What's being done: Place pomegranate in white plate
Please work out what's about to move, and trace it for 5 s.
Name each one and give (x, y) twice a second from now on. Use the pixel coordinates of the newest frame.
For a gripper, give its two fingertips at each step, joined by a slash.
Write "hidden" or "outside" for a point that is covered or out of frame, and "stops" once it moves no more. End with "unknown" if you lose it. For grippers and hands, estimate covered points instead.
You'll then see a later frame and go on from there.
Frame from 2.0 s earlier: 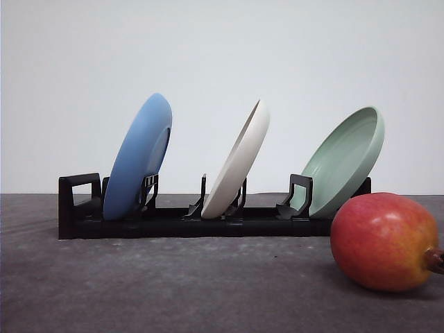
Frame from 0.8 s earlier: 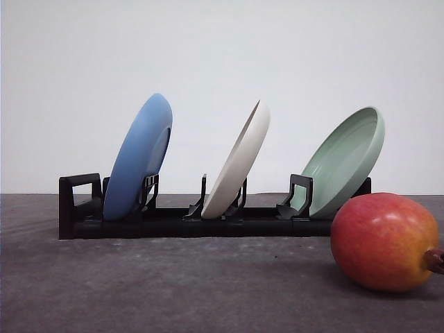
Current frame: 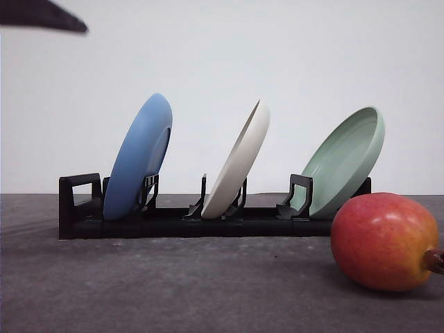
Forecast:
white plate: (236, 160) (236, 160) (236, 160) (237, 160) (228, 134) (202, 67) (167, 40) (135, 121) (143, 241) (155, 270) (151, 278)
left gripper: (87, 30)/(118, 0) (178, 72)/(229, 34) (235, 119)/(287, 98) (248, 139)/(285, 132) (258, 135)/(271, 137) outside outside (199, 93)/(211, 96) (215, 243)/(227, 261) (215, 231)/(246, 248) (161, 104)/(238, 110)

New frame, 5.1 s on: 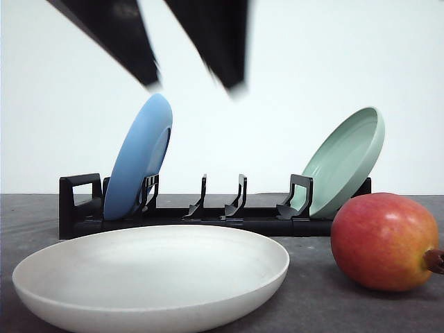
red pomegranate: (385, 241) (385, 241) (385, 241) (371, 232) (259, 165) (166, 227) (166, 238) stops
right gripper: outside (357, 96)/(416, 146) (347, 228)/(425, 236) (334, 242)/(402, 237) (219, 169)/(294, 173) (119, 237)/(206, 233) (120, 221)/(217, 227) (169, 76)/(246, 123) outside outside outside

